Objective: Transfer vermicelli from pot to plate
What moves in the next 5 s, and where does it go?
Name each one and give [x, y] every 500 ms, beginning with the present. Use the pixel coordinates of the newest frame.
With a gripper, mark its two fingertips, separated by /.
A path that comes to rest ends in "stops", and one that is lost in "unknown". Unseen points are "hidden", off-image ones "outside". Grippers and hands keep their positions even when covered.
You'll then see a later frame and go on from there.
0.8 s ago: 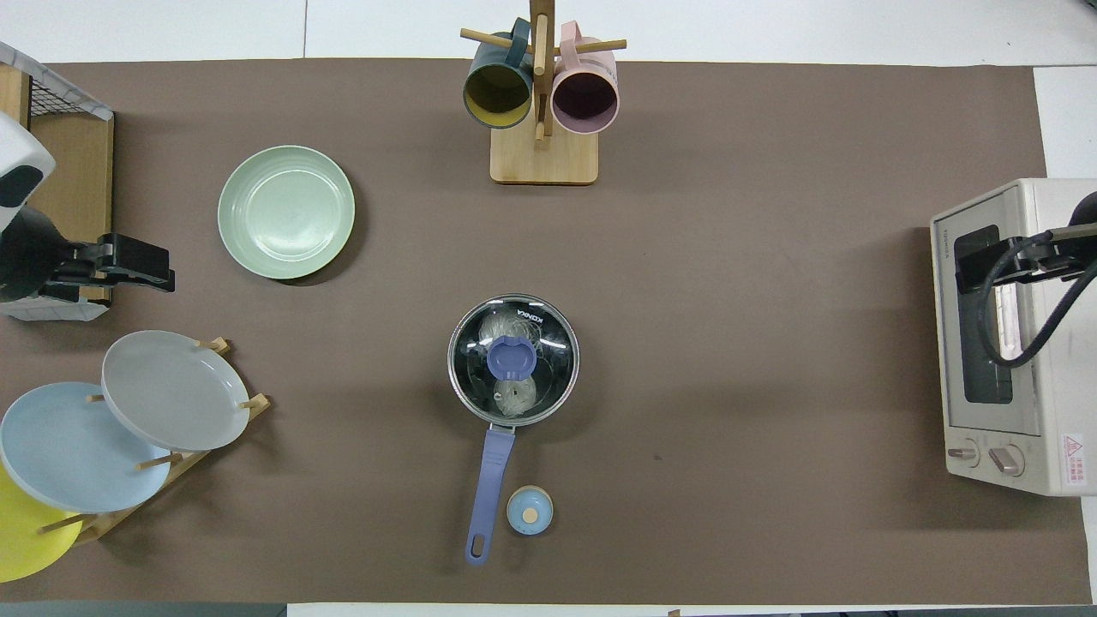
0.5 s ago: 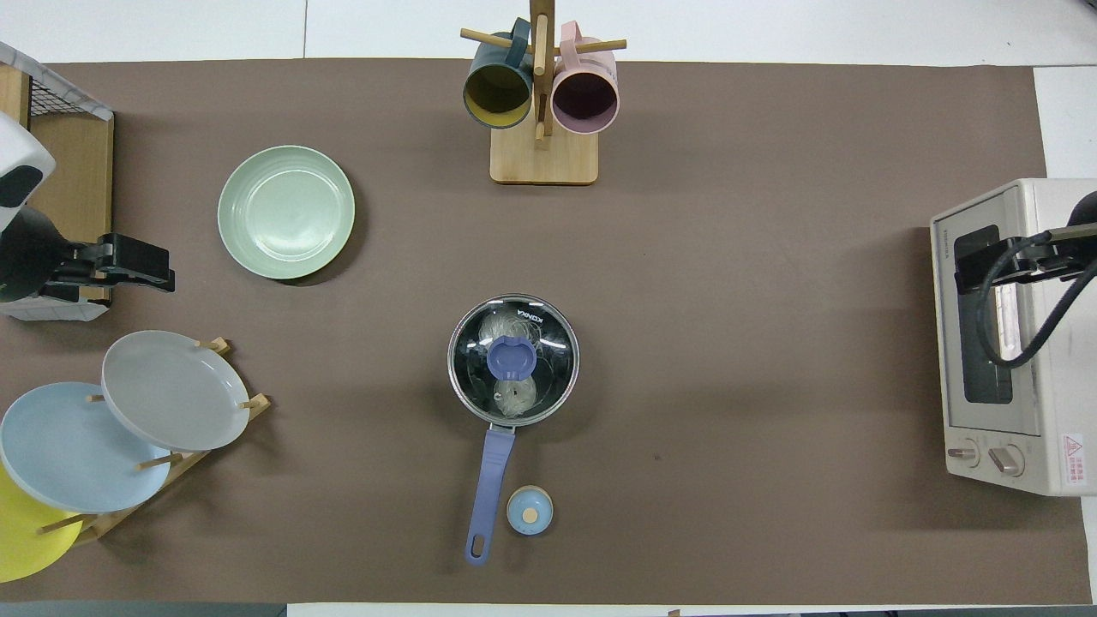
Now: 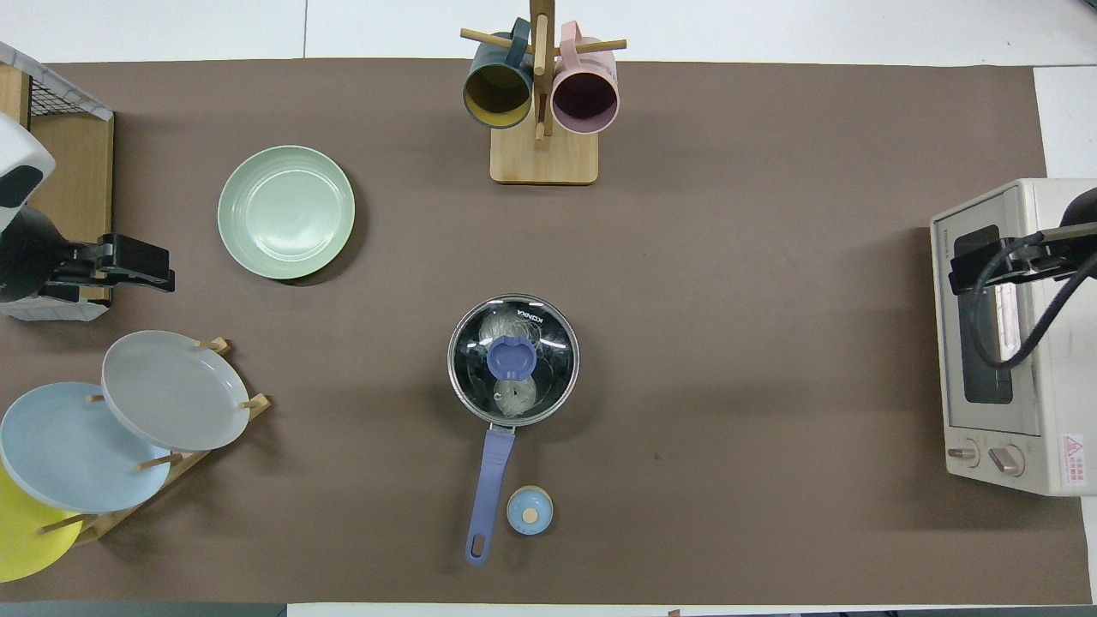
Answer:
glass lid with blue knob: [513, 358] [513, 358] [513, 358] [513, 358] hidden hidden hidden hidden hidden hidden [788, 222]
robot's left gripper: [162, 278]/[70, 289] [162, 278]/[70, 289] [162, 278]/[70, 289] [162, 278]/[70, 289] [162, 278]/[70, 289] [162, 278]/[70, 289] [162, 278]/[70, 289] [162, 278]/[70, 289] [163, 278]/[72, 288] [322, 296]/[237, 306] [532, 372]/[467, 378]
robot's right gripper: [1006, 268]/[911, 280] [759, 284]/[672, 284] [611, 303]/[531, 301] [542, 339]/[469, 335] [544, 342]/[474, 339] [545, 349]/[481, 346] [540, 353]/[484, 350] [536, 352]/[489, 350] [581, 312]/[531, 314] [735, 238]/[685, 248] [822, 200]/[777, 216]

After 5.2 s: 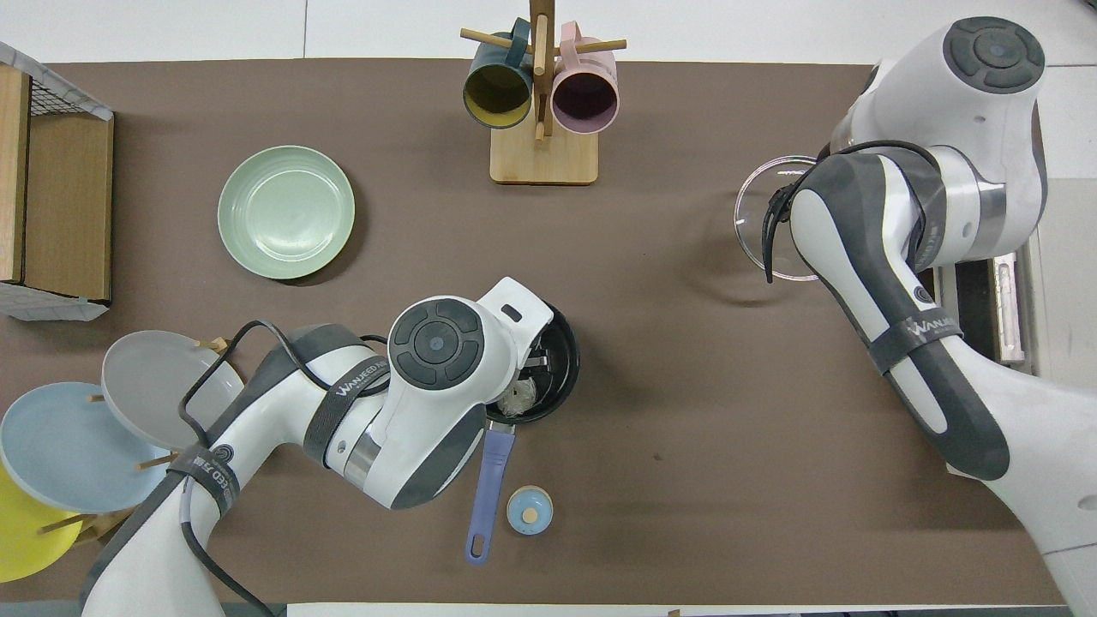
glass lid with blue knob: [797, 218] [784, 228] stops
white vermicelli bundle: [509, 363] hidden [509, 363] [509, 357] [348, 274] [269, 225] [283, 216] stops
robot's left gripper: [531, 364]/[466, 371] [542, 367]/[480, 373] [532, 367]/[495, 370] [508, 349]/[498, 350] [344, 265]/[332, 267] [244, 213]/[235, 215] [269, 206]/[259, 208] [279, 204]/[260, 205] [227, 196]/[155, 208] [172, 272]/[83, 282] [175, 285]/[84, 294]
robot's right gripper: [826, 197]/[783, 213] [808, 204]/[769, 219] [813, 208]/[764, 227] [866, 196]/[800, 221] [974, 242]/[888, 266] [1012, 265]/[923, 285] [1027, 287]/[937, 305] [1039, 286]/[949, 301] [1050, 276]/[958, 290] stops

